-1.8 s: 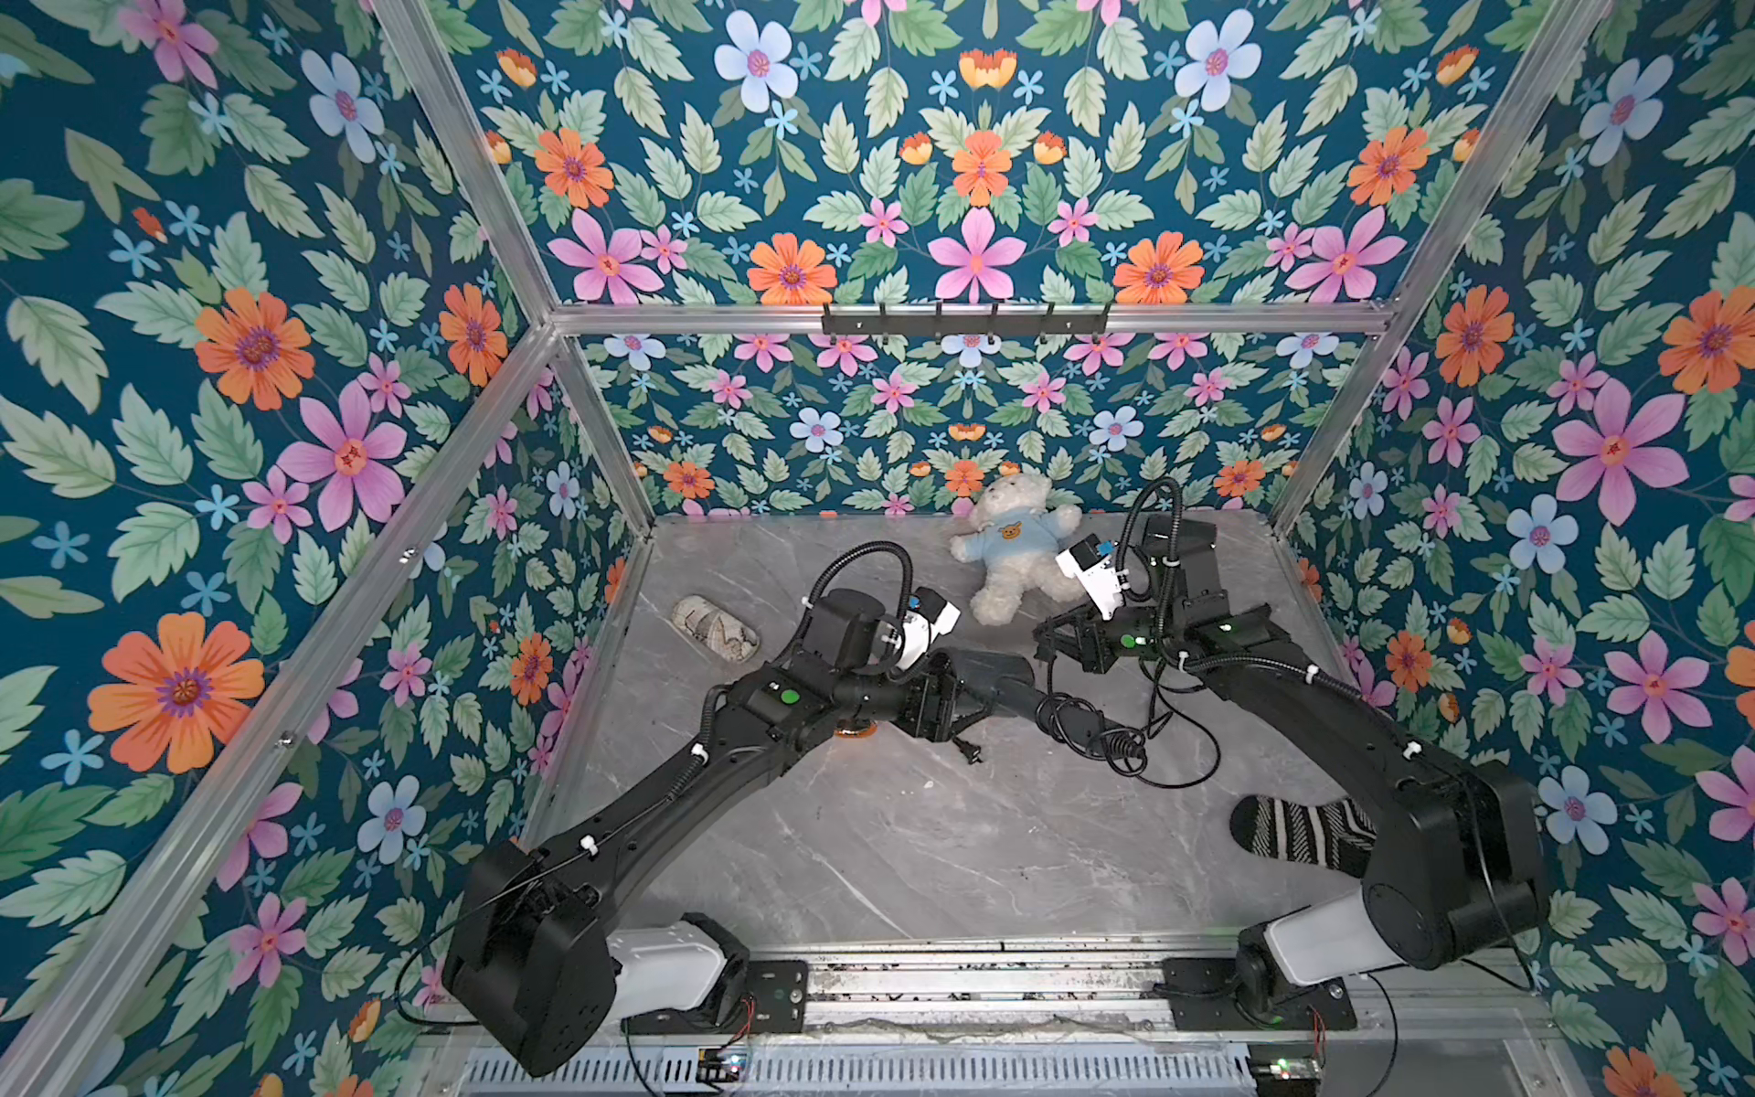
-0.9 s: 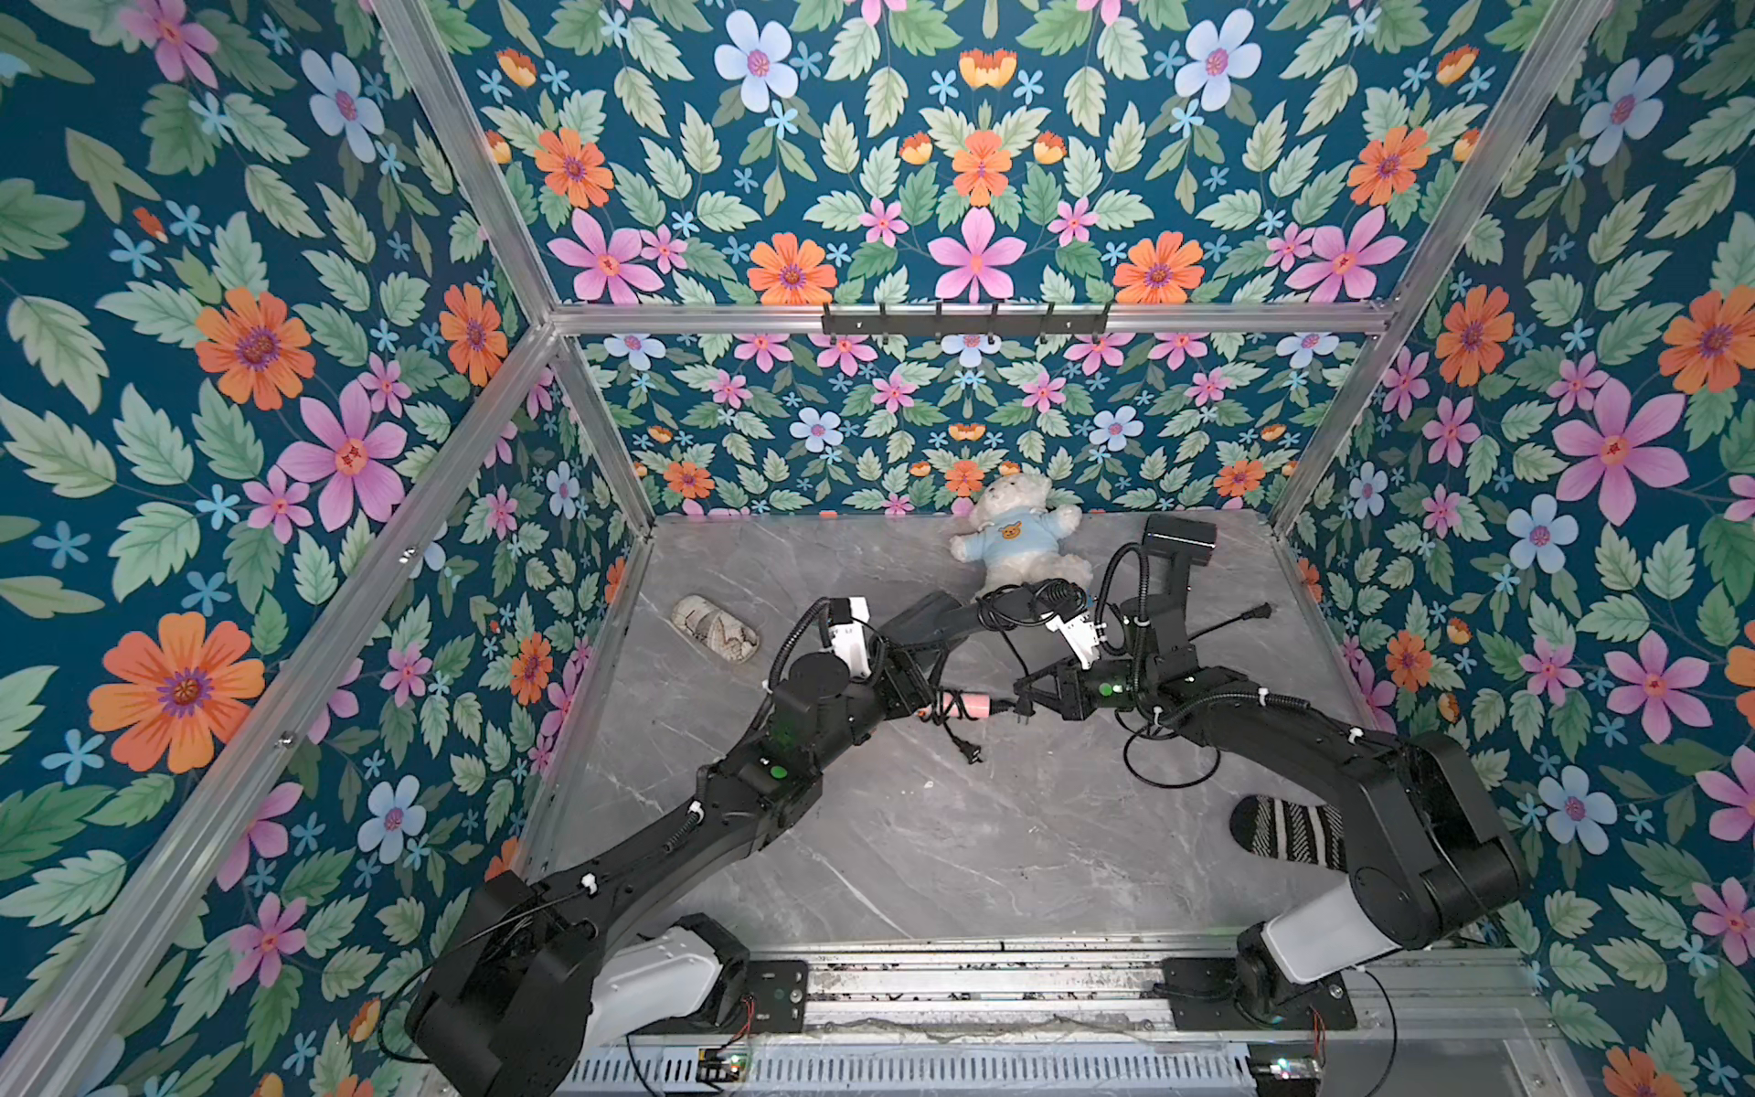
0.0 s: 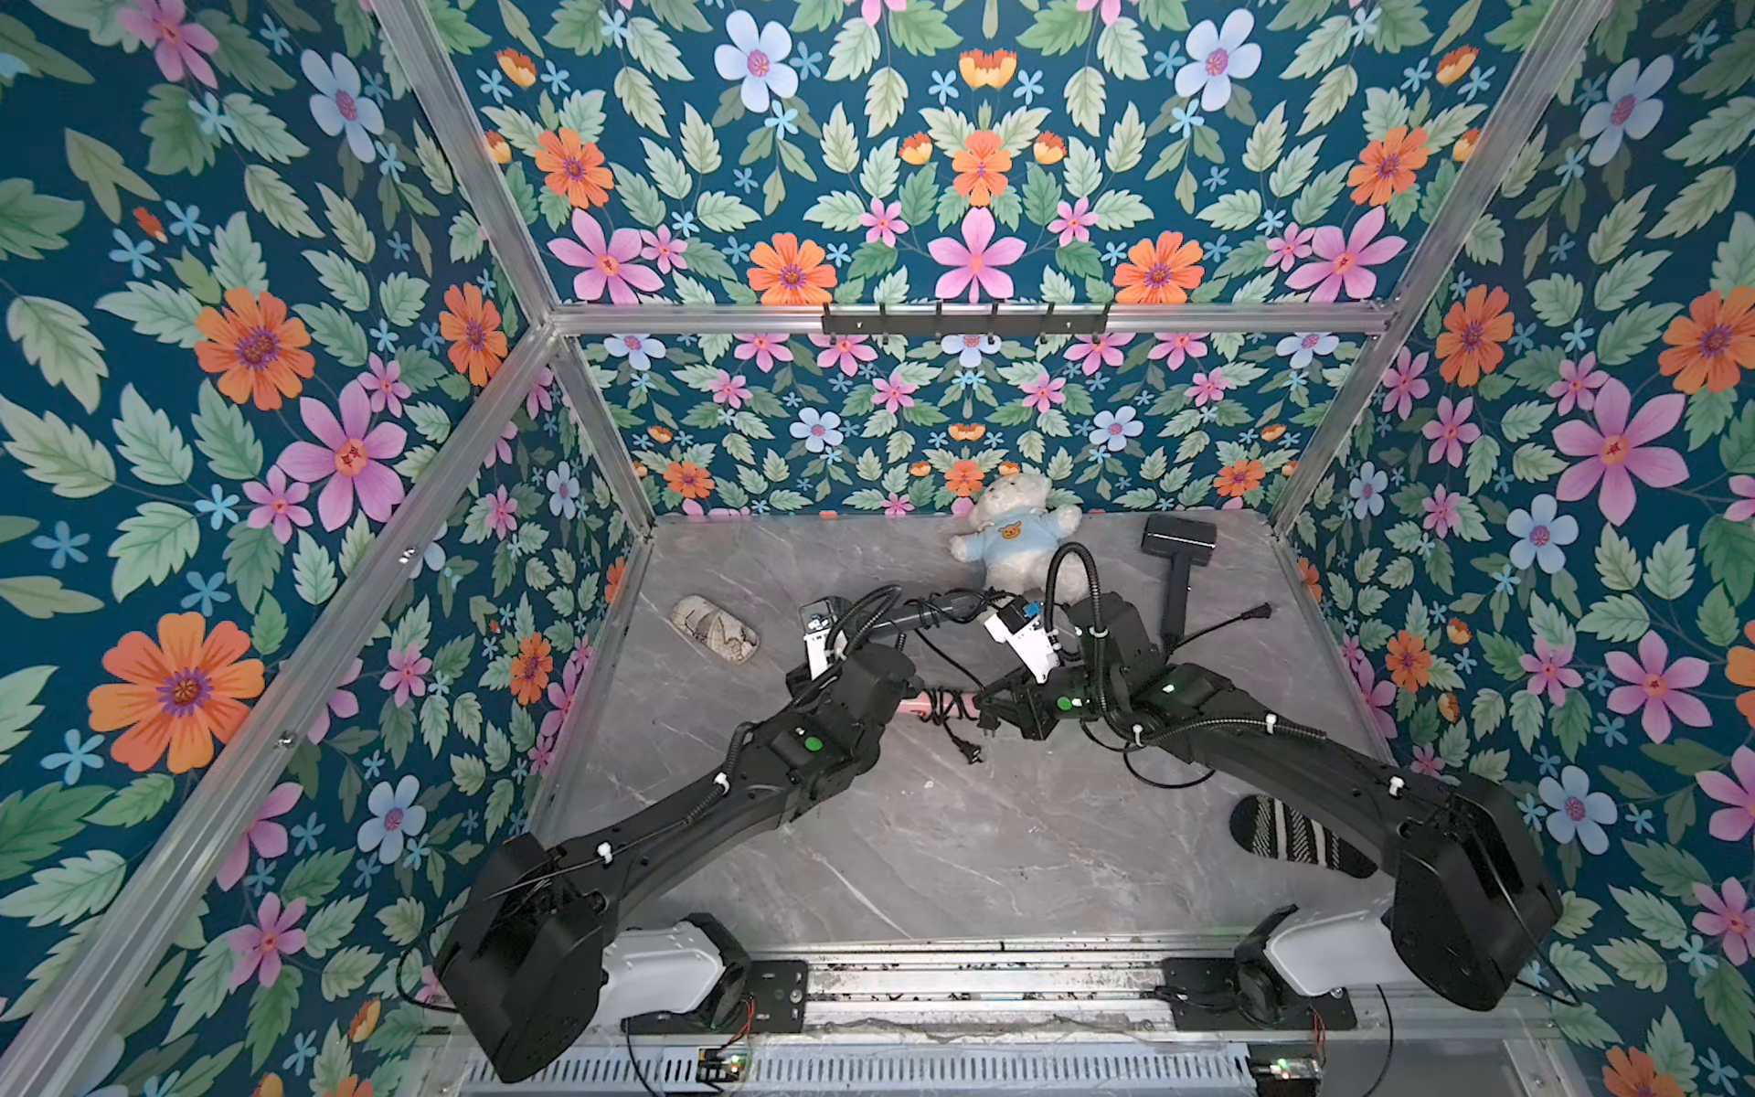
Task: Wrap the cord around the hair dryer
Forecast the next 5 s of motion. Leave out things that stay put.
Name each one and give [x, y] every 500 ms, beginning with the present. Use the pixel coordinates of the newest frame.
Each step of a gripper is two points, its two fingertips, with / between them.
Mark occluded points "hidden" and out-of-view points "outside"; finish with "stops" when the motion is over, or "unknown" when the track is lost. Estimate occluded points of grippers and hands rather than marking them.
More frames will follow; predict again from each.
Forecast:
dark hair dryer with magenta ring: [899, 620] [927, 677] [971, 716] [976, 723] [957, 731] [945, 735] stops
robot's left gripper: [809, 662]/[861, 646] [853, 660]/[904, 674] [895, 696]/[941, 721] [930, 681]/[932, 682] [905, 649]/[920, 651] [854, 744]/[924, 737] [875, 780]/[932, 743] [862, 783]/[912, 737] [879, 772]/[928, 729] [884, 766]/[933, 729] [884, 777]/[945, 740]
robot's right gripper: [975, 703]/[978, 700] [999, 672]/[1003, 668] [1023, 683]/[1025, 680] [1011, 676]/[1012, 673] [1016, 700]/[1018, 698] [1010, 704]/[1012, 702] [1013, 721]/[1015, 719] stops

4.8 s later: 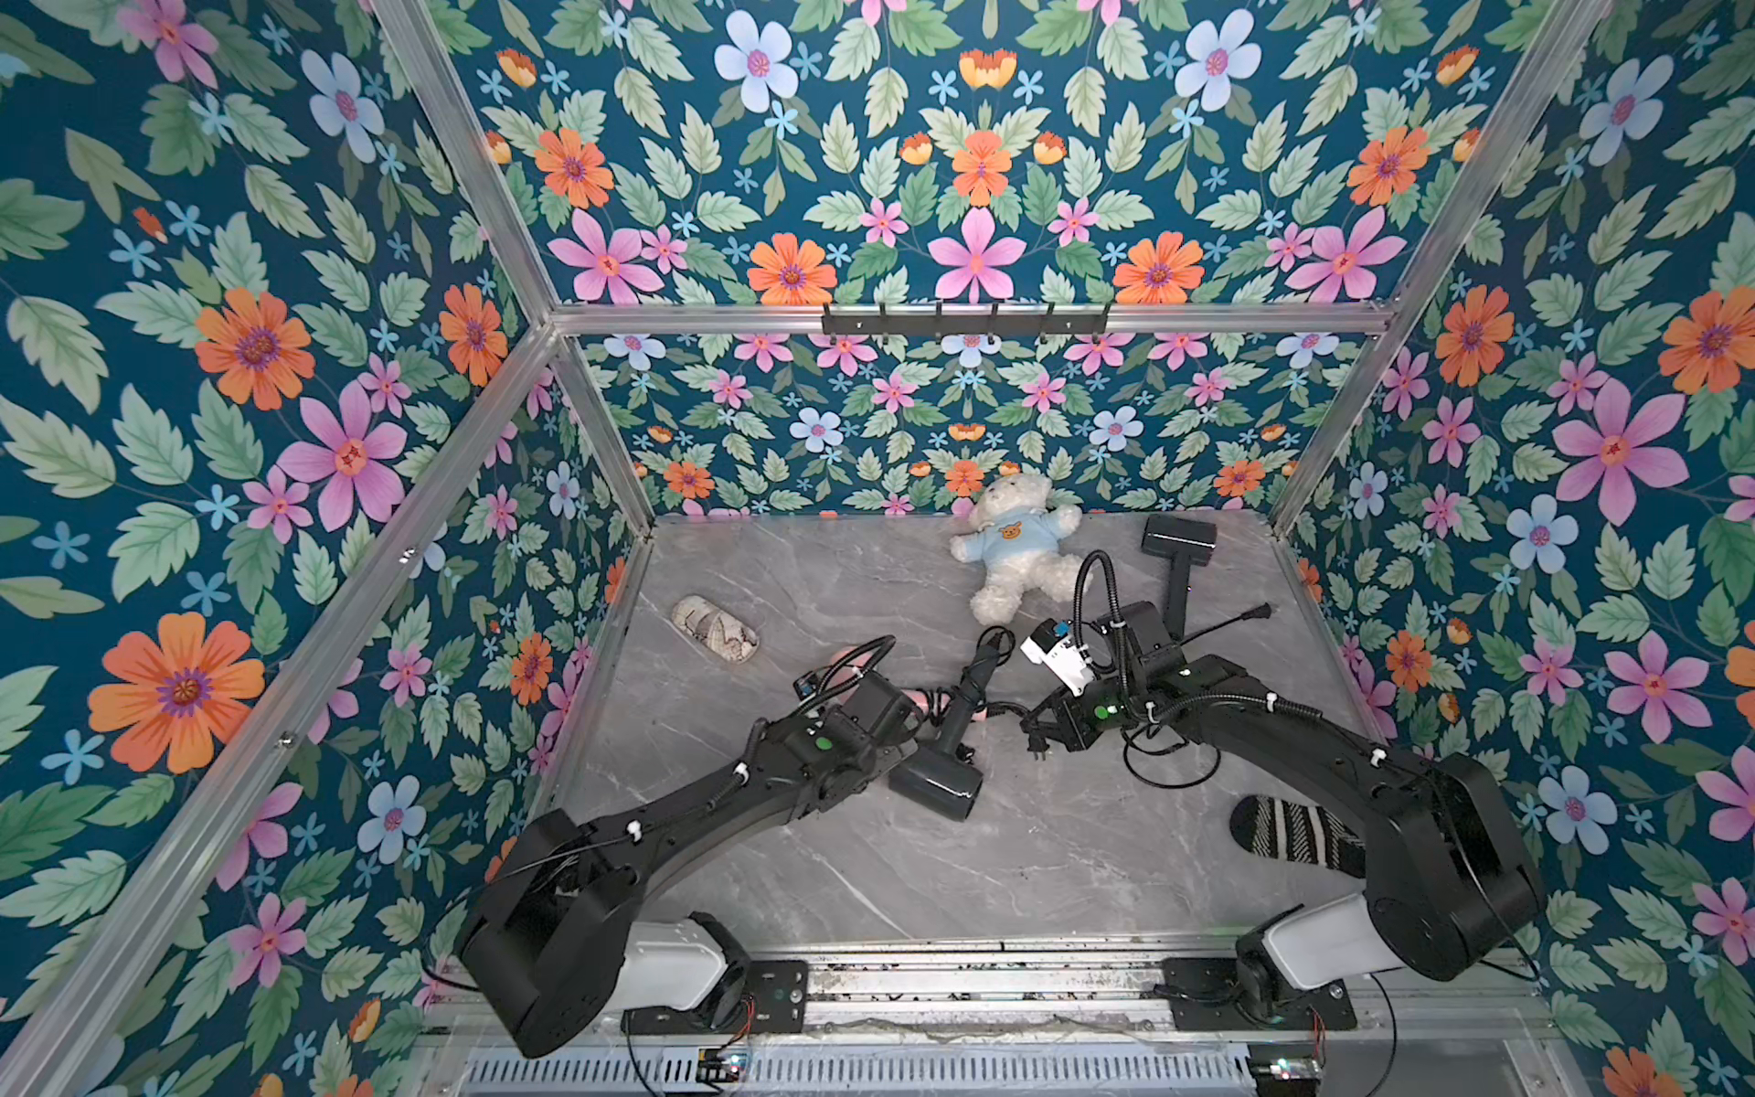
dark hair dryer with magenta ring: [949, 746] [950, 742] [938, 730] [907, 734] [916, 733] [921, 740] [932, 754] [932, 754] [932, 753] [911, 764] [885, 783]
robot's left gripper: [838, 775]/[896, 737] [977, 791]/[1014, 773] [950, 821]/[977, 805] [849, 788]/[877, 761] [827, 750]/[885, 707] [838, 744]/[901, 719] [853, 763]/[914, 740] [848, 735]/[916, 717] [915, 789]/[986, 777] [835, 822]/[897, 810] [821, 798]/[893, 793]
robot's right gripper: [1022, 726]/[1024, 724] [1029, 721]/[1032, 719] [1032, 717]/[1035, 715] [1020, 728]/[1023, 726] [1016, 730]/[1020, 729] [1017, 734]/[1020, 732] [1018, 736]/[1021, 734] [1020, 733]/[1023, 731] [1032, 730]/[1035, 728] [1048, 766]/[1051, 763] [1047, 815]/[1051, 812]

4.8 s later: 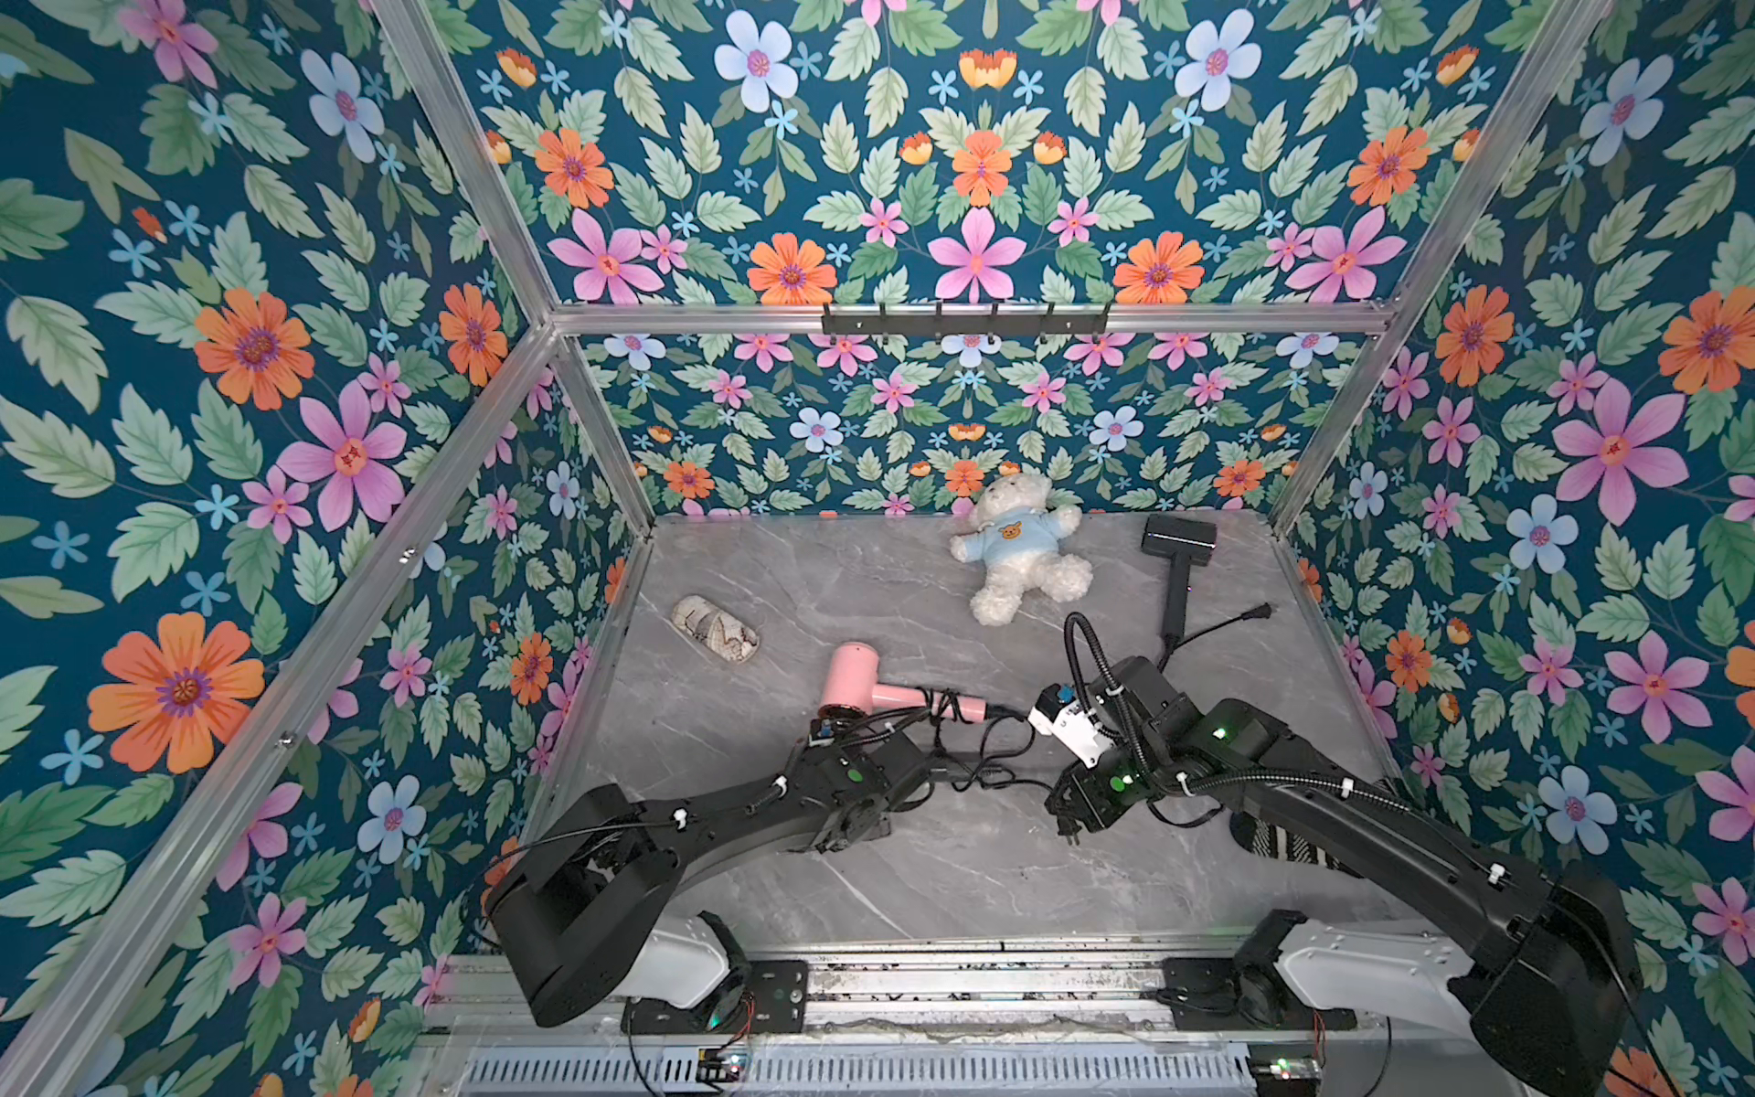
dark hair dryer with magenta ring: [888, 782] [883, 784] [883, 784] [881, 789] [880, 790] [880, 790] [884, 790] [892, 777] [908, 777] [957, 793] [932, 699]
robot's left gripper: [792, 825]/[859, 815] [812, 761]/[886, 756] [807, 744]/[875, 749] [820, 757]/[881, 765] [810, 709]/[879, 716] [798, 824]/[871, 830] [816, 825]/[875, 827] [829, 796]/[882, 797] [837, 786]/[890, 788] [897, 798]/[939, 815] [900, 712]/[940, 717]
robot's right gripper: [1048, 807]/[1052, 804] [1031, 803]/[1035, 801] [1028, 804]/[1032, 801] [1027, 806]/[1031, 803] [1028, 806]/[1032, 804] [1026, 805]/[1030, 802] [1031, 809]/[1035, 807] [997, 827]/[1000, 823] [1003, 723]/[1005, 719] [1005, 645]/[1008, 643] [1027, 724]/[1030, 723]

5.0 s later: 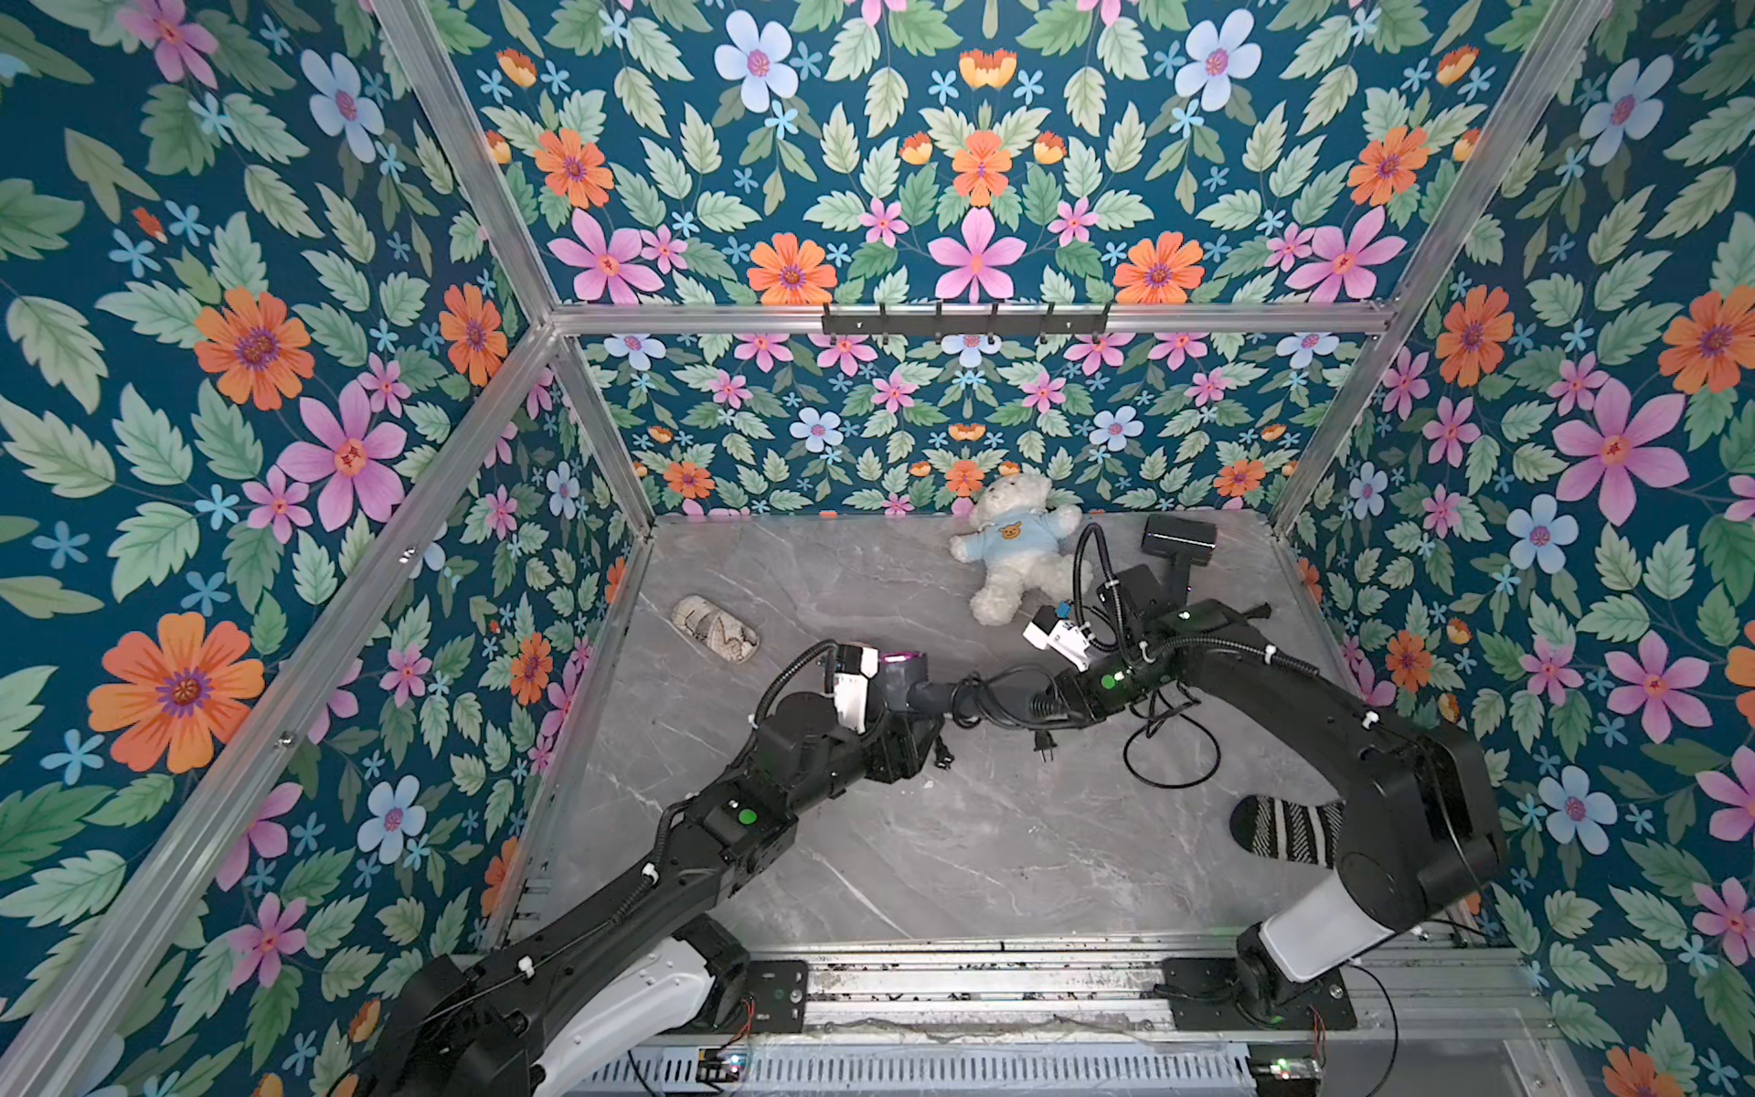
dark hair dryer with magenta ring: [932, 699] [940, 694] [947, 689] [982, 755] [986, 738] [970, 682] [956, 667] [942, 677] [947, 734] [949, 779] [944, 787]
robot's left gripper: [900, 712]/[940, 717] [854, 695]/[899, 676] [863, 699]/[914, 698] [918, 758]/[962, 780] [960, 744]/[992, 769] [920, 699]/[962, 693] [912, 710]/[956, 688] [884, 709]/[936, 691] [879, 751]/[929, 757] [891, 792]/[935, 809] [892, 787]/[934, 806]
robot's right gripper: [1027, 724]/[1030, 723] [1013, 772]/[1016, 771] [1012, 699]/[1016, 696] [1031, 703]/[1033, 699] [1047, 721]/[1048, 717] [1031, 722]/[1033, 720] [1024, 733]/[1027, 729] [1019, 702]/[1023, 699] [1022, 744]/[1025, 742] [1035, 785]/[1037, 782] [1030, 789]/[1032, 786]

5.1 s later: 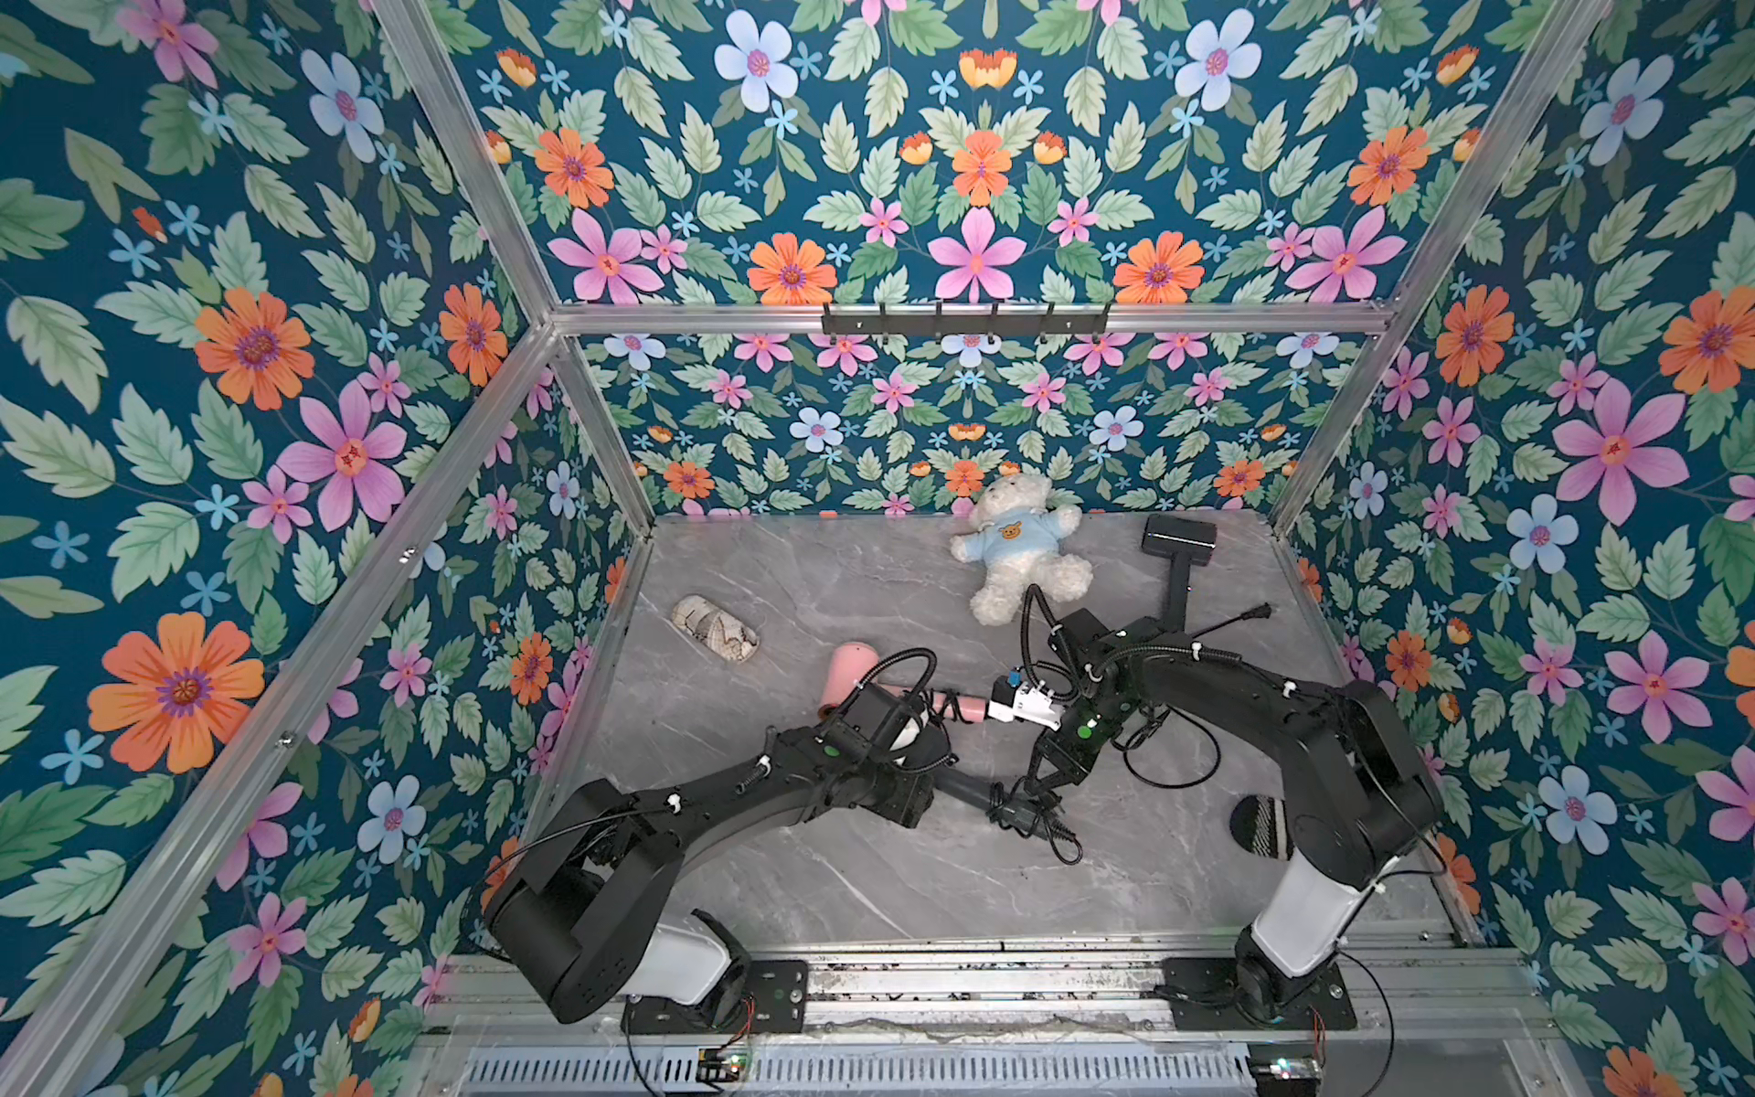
dark hair dryer with magenta ring: [943, 787] [924, 774] [910, 755] [897, 706] [888, 688] stops
pink hair dryer: [877, 691] [875, 689] [862, 676] [837, 643] [825, 628] stops
dark grey hair dryer: [1179, 562] [1179, 562] [1179, 562] [1179, 562] [1179, 562] [1179, 562] [1179, 562] [1179, 562] [1187, 570] [1114, 618] [1031, 656]
robot's left gripper: [888, 783]/[931, 803] [863, 773]/[908, 790] [833, 771]/[879, 782] [820, 707]/[865, 710] [812, 696]/[874, 700] [814, 676]/[879, 677] [814, 637]/[883, 634] [793, 676]/[863, 673] [795, 677]/[865, 672] [793, 661]/[865, 657] [842, 669]/[913, 683]
robot's right gripper: [1028, 790]/[1030, 787] [1002, 775]/[1004, 772] [973, 755]/[976, 752] [946, 666]/[951, 661] [957, 669]/[982, 654] [1047, 614]/[1088, 611] [1164, 602]/[1208, 617] [1169, 599]/[1205, 613] [1171, 610]/[1191, 617] [1137, 631]/[1156, 632] [1063, 696]/[1078, 686]

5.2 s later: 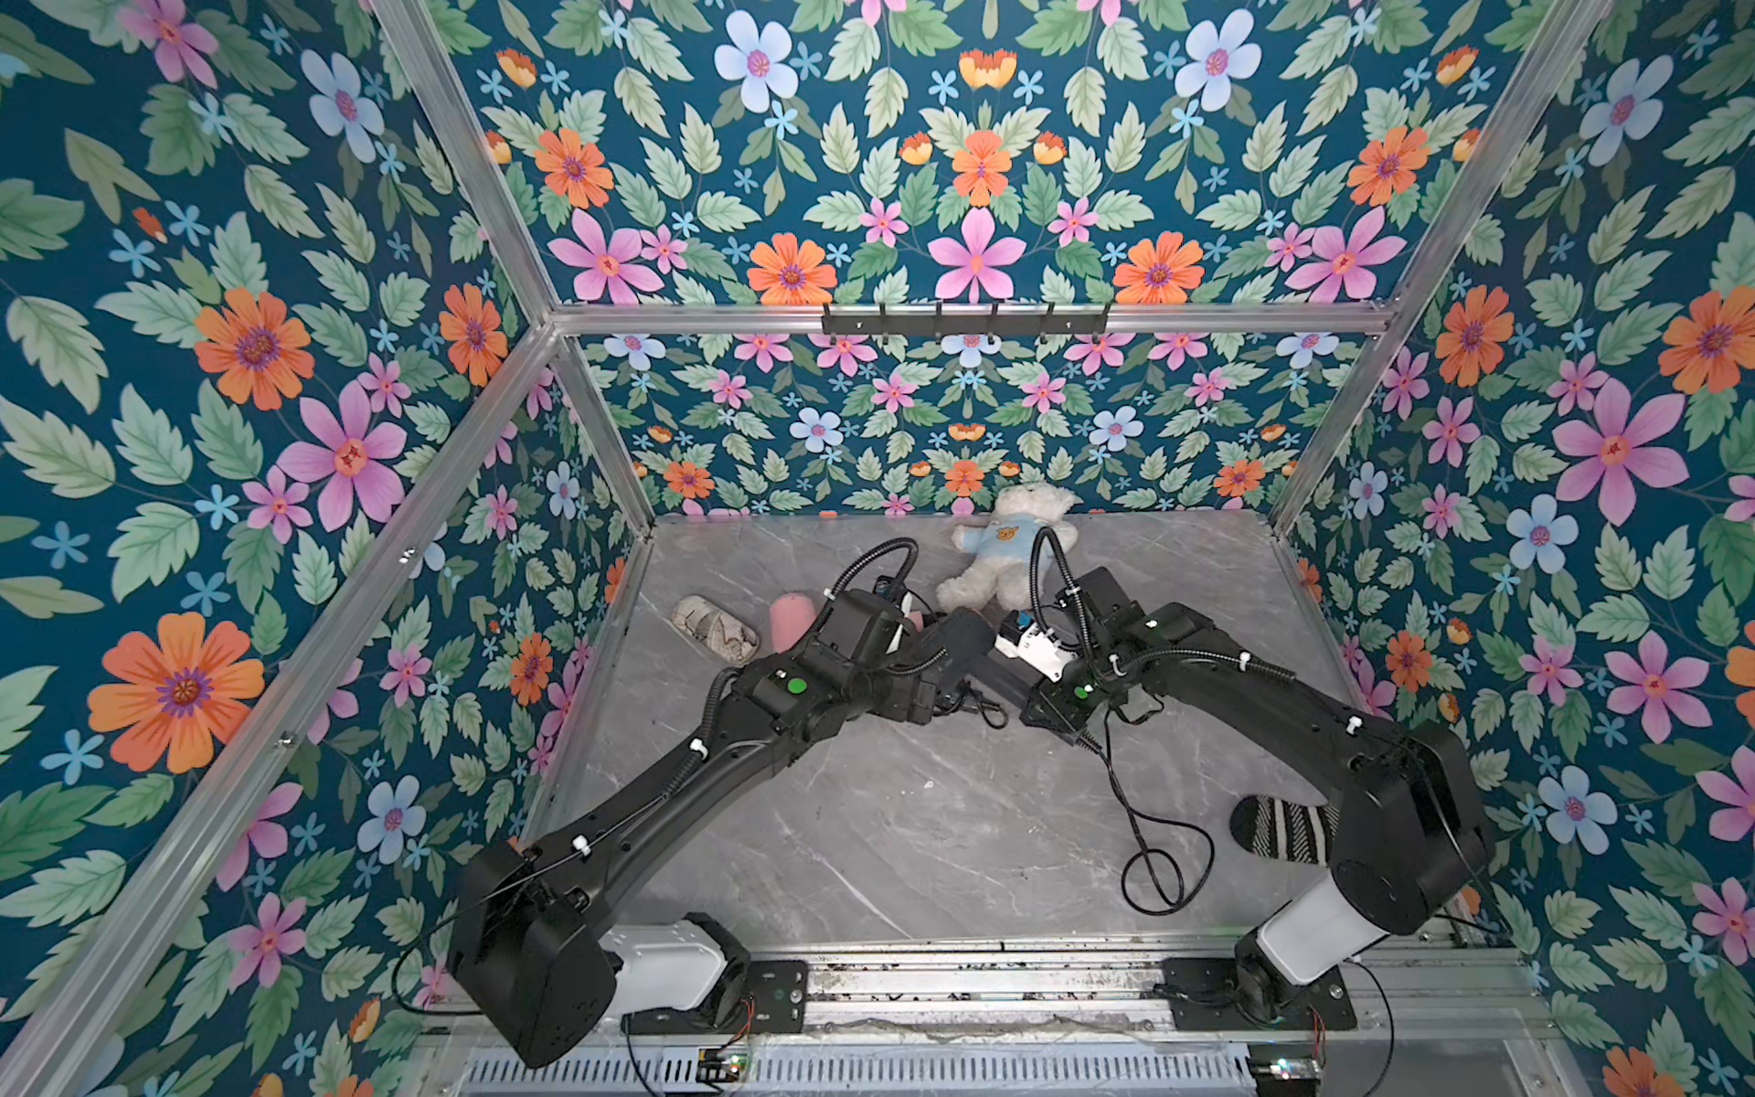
dark grey hair dryer: [990, 669] [948, 665] [917, 664] [880, 675] [891, 681] [890, 676] [884, 666] [879, 657] [757, 595] [721, 565] [762, 565]
robot's left gripper: [866, 664]/[934, 683] [874, 686]/[936, 711] [851, 690]/[901, 706] [788, 687]/[843, 698] [804, 692]/[857, 705] [808, 684]/[861, 703] [819, 668]/[870, 690] [809, 657]/[862, 676] [628, 644]/[692, 633] [677, 621]/[737, 610] [725, 609]/[782, 601]
robot's right gripper: [1024, 719]/[1036, 705] [992, 730]/[1001, 711] [997, 721]/[1032, 667] [1040, 682]/[1083, 671] [1041, 693]/[1075, 690] [1052, 688]/[1082, 691] [1014, 705]/[1032, 711] [1035, 694]/[1037, 695] [1196, 669]/[1199, 670] [1131, 670]/[1167, 676] [1052, 670]/[1080, 660]

